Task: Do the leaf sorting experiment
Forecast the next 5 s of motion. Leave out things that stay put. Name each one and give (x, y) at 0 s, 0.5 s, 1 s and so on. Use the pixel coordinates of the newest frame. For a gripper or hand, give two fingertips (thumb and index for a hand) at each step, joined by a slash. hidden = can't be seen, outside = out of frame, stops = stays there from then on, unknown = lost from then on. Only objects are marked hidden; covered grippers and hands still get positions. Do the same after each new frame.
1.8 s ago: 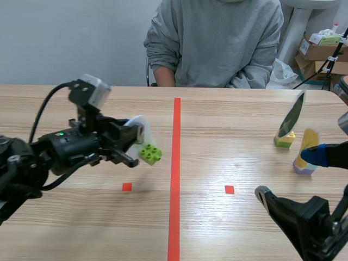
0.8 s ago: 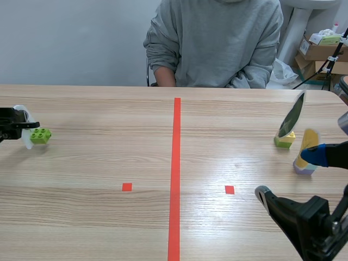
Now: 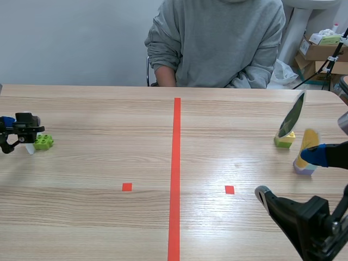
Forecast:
large white card with gray branching leaf: hidden hidden hidden (185, 89) (178, 109) (176, 141) (178, 153) stops
person's hand: outside outside outside outside (181, 142)/(162, 147) (192, 154)/(163, 158) (194, 105)/(182, 117) outside outside outside outside
robot's left gripper: (14, 121)/(33, 121) (5, 123)/(40, 128) (22, 151)/(52, 174) (41, 144)/(73, 182) (40, 146)/(72, 182) (40, 146)/(72, 182) (40, 146)/(72, 182) (40, 143)/(73, 179) (40, 143)/(73, 179) (40, 144)/(72, 180) (40, 138)/(73, 175)

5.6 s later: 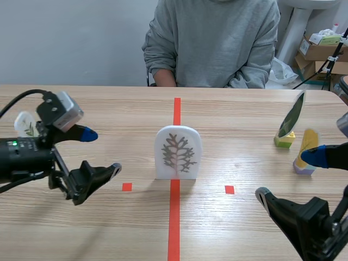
large white card with gray branching leaf: (178, 153) (178, 153) (178, 153) (177, 150) (175, 144) (118, 132) (44, 135) (15, 141) (12, 142) (13, 144) (14, 145)
robot's left gripper: (98, 139)/(119, 165) (150, 145)/(167, 170) (168, 142)/(187, 167) (164, 150)/(171, 159) (169, 153)/(170, 154) (117, 127)/(118, 128) (28, 148)/(29, 148) (9, 148)/(10, 148) (9, 151)/(9, 151) outside/(21, 152) outside/(14, 168)

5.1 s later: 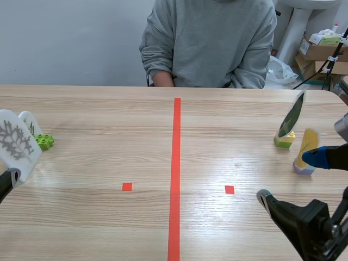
red-green leaf sprig cutout on blue and red bricks: hidden hidden hidden (189, 74) (176, 131) stops
person's hand: outside outside outside (189, 99)/(181, 106) (187, 154)/(158, 166) (190, 153)/(147, 165) outside outside outside outside outside
robot's left gripper: outside/(13, 171) (10, 146)/(44, 171) (17, 135)/(51, 164) (17, 136)/(51, 165) (18, 142)/(51, 171) stops

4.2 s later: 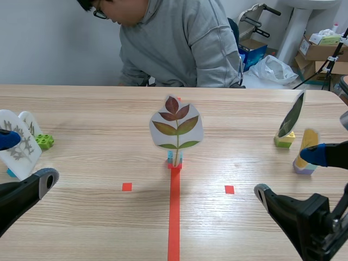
red-green leaf sprig cutout on blue and red bricks: (176, 129) (176, 129) (176, 129) (176, 129) (176, 129) (176, 129) (176, 129) (176, 129) (151, 123) (84, 132) (4, 151)
robot's left gripper: (18, 142)/(51, 171) (18, 142)/(51, 170) (37, 142)/(68, 169) (102, 143)/(123, 166) (154, 135)/(173, 156) (169, 130)/(191, 149) (171, 133)/(184, 143) (177, 138)/(177, 138) (171, 126)/(171, 126) (70, 134)/(70, 134) outside
robot's right gripper: (263, 183)/(307, 154) (263, 183)/(307, 154) (264, 185)/(307, 155) (266, 188)/(309, 157) (267, 190)/(310, 157) (267, 190)/(310, 157) (267, 190)/(310, 157) (267, 190)/(310, 157) (267, 190)/(310, 157) (267, 190)/(310, 157) (266, 182)/(310, 150)

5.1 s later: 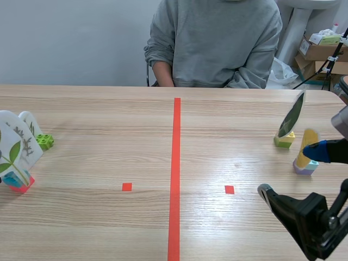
small white card with maple leaf: hidden hidden hidden hidden hidden (187, 71) (183, 94) (178, 134) (174, 157) stops
person's hand: outside outside outside outside outside (184, 69)/(183, 77) (187, 89)/(175, 97) (191, 123)/(162, 130) (193, 144)/(154, 150) outside outside
robot's left gripper: outside outside/(2, 158) outside/(14, 161) outside (12, 124)/(48, 156) (49, 143)/(81, 177) stops

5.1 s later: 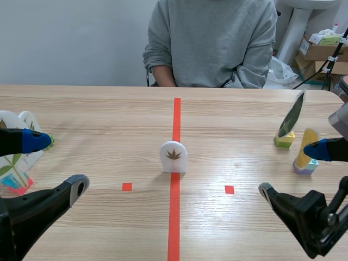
small white card with maple leaf: (174, 157) (174, 157) (174, 157) (174, 157) (174, 157) (174, 157) (174, 157) (176, 156) (177, 154) (222, 170) (290, 164)
robot's right gripper: (267, 181)/(310, 149) (268, 183)/(311, 151) (279, 181)/(323, 150) (261, 163)/(290, 140) (203, 146)/(225, 124) (163, 162)/(185, 141) (165, 158)/(180, 144) (171, 154)/(175, 150) (173, 154)/(174, 152) (221, 163)/(224, 162) (303, 157)/(306, 156)

